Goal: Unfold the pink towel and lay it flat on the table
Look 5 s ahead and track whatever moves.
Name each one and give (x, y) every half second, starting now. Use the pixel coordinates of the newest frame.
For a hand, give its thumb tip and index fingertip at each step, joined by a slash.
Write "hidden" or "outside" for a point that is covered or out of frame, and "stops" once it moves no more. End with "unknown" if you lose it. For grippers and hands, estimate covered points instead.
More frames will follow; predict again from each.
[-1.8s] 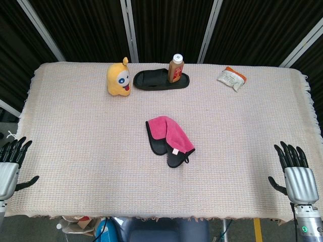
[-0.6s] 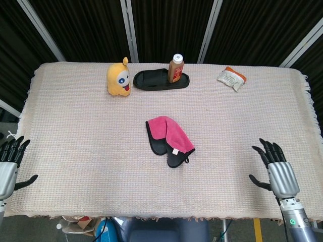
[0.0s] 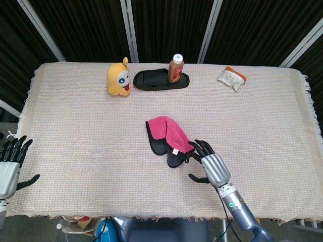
pink towel with black backing: (169, 140) (169, 140) (169, 140) (169, 140) (170, 140) (170, 140) (170, 141) (168, 139) (166, 134) (163, 129) (160, 129)
left robot hand: (40, 174)/(32, 140) (37, 173)/(29, 139) (38, 174)/(31, 139) (40, 175)/(32, 140) (41, 176)/(34, 141) (42, 176)/(36, 141) (43, 177)/(36, 142) (46, 176)/(41, 141) (61, 170)/(55, 135) (87, 156)/(81, 121) (117, 147)/(111, 111)
right robot hand: (189, 174)/(186, 155) (176, 166)/(171, 145) (178, 160)/(174, 143) (180, 155)/(177, 142) (184, 156)/(181, 144) (184, 157)/(182, 147) (182, 157)/(181, 149) (180, 141)/(178, 133) (173, 118)/(171, 111) (167, 112)/(164, 104) (163, 112)/(159, 104)

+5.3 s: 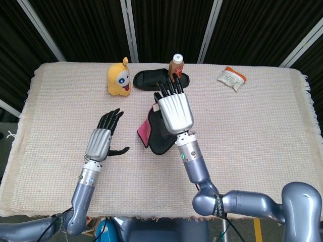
pink towel with black backing: (158, 128) (158, 130) (157, 131) (156, 130) (156, 130) (156, 130) (156, 130) (155, 129) (151, 125) (154, 118) (159, 106)
left robot hand: (129, 147)/(123, 112) (143, 147)/(136, 113) (148, 144)/(141, 110) (141, 141)/(134, 112) (137, 137)/(134, 126) (135, 134)/(130, 131) (133, 133)/(130, 130) (129, 132)/(127, 127) (125, 122)/(124, 115) (127, 113)/(128, 106) (131, 103)/(133, 97)
right robot hand: (159, 109)/(156, 102) (155, 112)/(152, 104) (153, 115)/(150, 107) (153, 114)/(151, 106) (154, 114)/(152, 107) (157, 114)/(155, 107) (158, 114)/(156, 107) (163, 114)/(161, 107) (175, 114)/(173, 106) (186, 111)/(184, 103) (192, 97)/(189, 90)

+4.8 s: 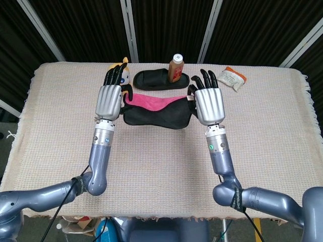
pink towel with black backing: (158, 110) (160, 100) (161, 103) (158, 120) (157, 133) (158, 138) (158, 142) (157, 147) (157, 148) (157, 149) (158, 152)
left robot hand: (129, 107)/(131, 100) (134, 98)/(136, 92) (140, 105)/(142, 100) (138, 130)/(136, 126) (134, 146)/(131, 142) (132, 157)/(130, 154) (130, 164)/(127, 161) (132, 171)/(130, 167) (130, 173)/(128, 169) (129, 175)/(129, 170) (131, 179)/(135, 164)
right robot hand: (191, 102)/(189, 95) (192, 90)/(190, 82) (190, 100)/(189, 92) (185, 127)/(184, 120) (188, 143)/(187, 137) (192, 156)/(191, 150) (190, 166)/(189, 160) (186, 173)/(185, 166) (185, 177)/(184, 171) (185, 181)/(184, 175) (187, 185)/(183, 170)

